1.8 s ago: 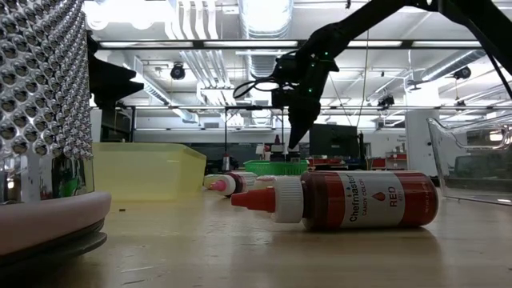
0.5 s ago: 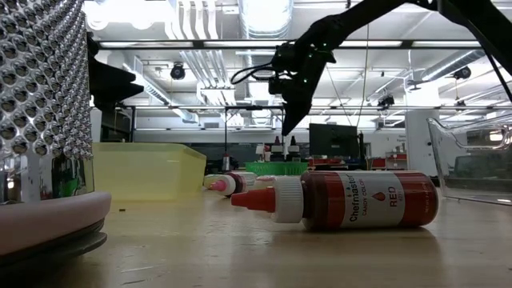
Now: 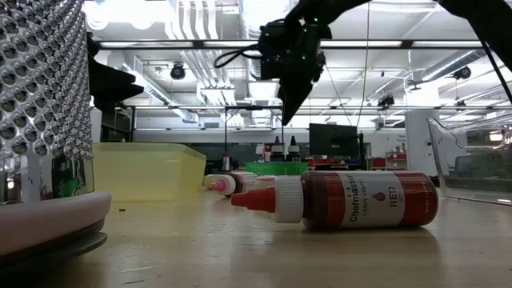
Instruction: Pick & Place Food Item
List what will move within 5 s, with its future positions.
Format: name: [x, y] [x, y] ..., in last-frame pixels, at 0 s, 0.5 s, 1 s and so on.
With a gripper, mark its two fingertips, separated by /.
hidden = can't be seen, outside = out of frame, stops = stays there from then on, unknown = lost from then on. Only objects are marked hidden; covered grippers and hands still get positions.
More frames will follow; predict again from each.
red candy color bottle: [344, 200] [344, 200] [344, 200] [344, 200] [344, 200] [344, 200] [344, 200] [344, 200] [349, 201] [345, 194] [307, 147]
metal grater with pink base: [46, 134] [46, 134] [46, 134] [45, 134] [44, 134] [28, 134] [13, 133] stops
robot's left gripper: [143, 90]/[136, 81] [144, 92]/[138, 83] [145, 99]/[141, 90] [145, 98]/[141, 89] [146, 98]/[142, 89] [146, 98]/[143, 89] [146, 98]/[143, 90] [146, 98]/[143, 90] [147, 97]/[143, 88] stops
robot's right gripper: [286, 121]/[284, 124] [300, 92]/[294, 100] [316, 37]/[301, 58] [334, 53]/[311, 75] [344, 120]/[304, 142] [308, 158]/[271, 172] [325, 169]/[291, 181] [377, 183]/[334, 194] [384, 213]/[346, 215] [369, 204]/[354, 206] [306, 108]/[300, 112]

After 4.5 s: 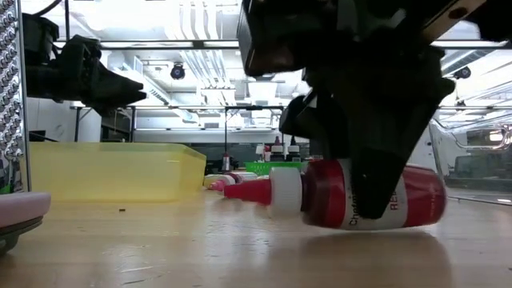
red candy color bottle: [345, 194] [307, 147] [269, 100] [240, 64] [248, 73] [254, 83] [258, 87] stops
robot's left gripper: [147, 96]/[143, 88] [147, 93]/[143, 85] [145, 61]/[138, 49] [162, 41]/[155, 28] [222, 53]/[219, 41] [240, 60]/[238, 50] [245, 69]/[243, 59] [248, 75]/[246, 66] [248, 77]/[246, 68] [251, 90]/[249, 83] [254, 79]/[253, 70]
robot's right gripper: [369, 204]/[354, 206] [306, 108]/[300, 112] [246, 71]/[246, 72] [233, 65]/[234, 67] [240, 77]/[241, 78] [249, 90]/[250, 90] stops

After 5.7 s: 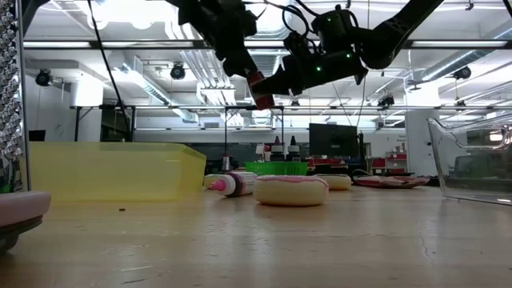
red candy color bottle: [258, 85] [259, 86] [259, 86] [259, 86] [257, 89] [255, 92] [259, 100] [265, 118] [262, 132] [260, 140] [261, 145]
robot's left gripper: [255, 81]/[254, 73] [256, 79]/[255, 75] [258, 77]/[256, 74] [256, 78]/[254, 74] [255, 77]/[253, 74] [253, 82]/[251, 79] [258, 91]/[256, 89] [264, 108]/[264, 107] [261, 122]/[262, 122] [260, 128]/[261, 128] [259, 134]/[262, 134]
robot's right gripper: [252, 89]/[253, 89] [252, 90]/[254, 91] [252, 90]/[254, 90] [252, 90]/[253, 90] [251, 89]/[254, 90] [254, 97]/[258, 99] [263, 106]/[268, 107] [300, 73]/[302, 76] [308, 72]/[309, 75] stops

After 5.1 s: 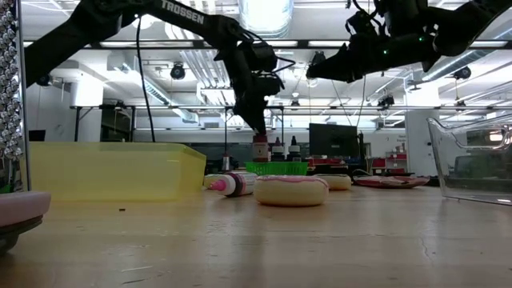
red candy color bottle: [261, 146] [262, 150] [259, 156] [261, 160] stops
robot's left gripper: [260, 135]/[262, 134] [261, 138]/[263, 137] [259, 146]/[261, 145] [260, 151]/[262, 150] [261, 155]/[263, 154] [260, 156]/[263, 154] [261, 150]/[264, 148] [264, 147]/[267, 145] [267, 86]/[270, 83] [232, 35]/[232, 30] [183, 48]/[182, 43]
robot's right gripper: [308, 71]/[308, 75] [308, 71]/[308, 74] [307, 70]/[308, 73] [307, 70]/[308, 73] [307, 70]/[308, 73] [307, 70]/[308, 73] [307, 69]/[308, 73] [308, 72]/[308, 75] [308, 74]/[309, 78] [311, 83]/[311, 86] [298, 92]/[295, 97]

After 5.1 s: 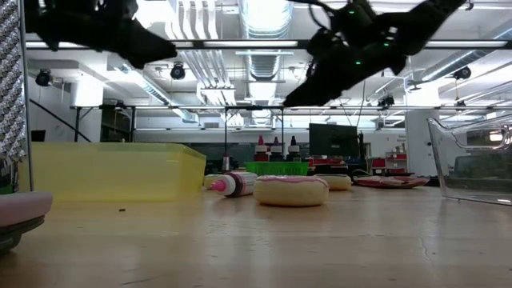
pink candy color bottle: [236, 184] [236, 184] [236, 184] [236, 184] [236, 184] [235, 184] [236, 184] [238, 180] [240, 146] [242, 111] [243, 82]
robot's left gripper: [177, 56]/[175, 51] [171, 78]/[169, 74] [169, 85]/[168, 81] [169, 84]/[168, 80] [169, 85]/[168, 81] [169, 85]/[168, 81] [169, 85]/[168, 81] [169, 85]/[168, 81] [169, 85]/[168, 81] [169, 85]/[168, 81] [173, 60]/[170, 54]
robot's right gripper: [285, 100]/[282, 105] [259, 102]/[250, 108] [259, 133]/[247, 136] [252, 160]/[240, 159] [251, 171]/[239, 169] [255, 184]/[241, 181] [252, 185]/[244, 183] [257, 185]/[254, 185] [261, 176]/[259, 176] [256, 127]/[255, 128] [250, 90]/[250, 91]

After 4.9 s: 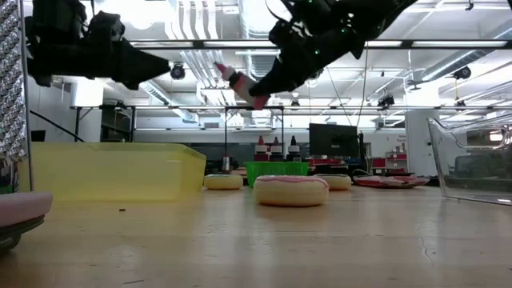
pink candy color bottle: [244, 86] [244, 70] [246, 53] [250, 53] [254, 53] [254, 53] [254, 53] [255, 53] [255, 53] [255, 61] [251, 72]
robot's left gripper: [172, 68]/[169, 62] [187, 41]/[183, 33] [219, 38]/[216, 30] [241, 41]/[239, 33] [248, 36]/[246, 28] [255, 39]/[253, 30] [255, 42]/[253, 35] [254, 40]/[253, 36] [255, 40]/[254, 35] [254, 50]/[253, 46] [253, 57]/[252, 53]
robot's right gripper: [251, 93]/[251, 94] [244, 72]/[245, 73] [247, 62]/[248, 64] [253, 61]/[254, 63] [254, 62]/[255, 64] [254, 62]/[255, 64] [254, 61]/[255, 63] [254, 61]/[255, 62] [254, 60]/[255, 62] [254, 65]/[256, 68] [253, 70]/[256, 75]

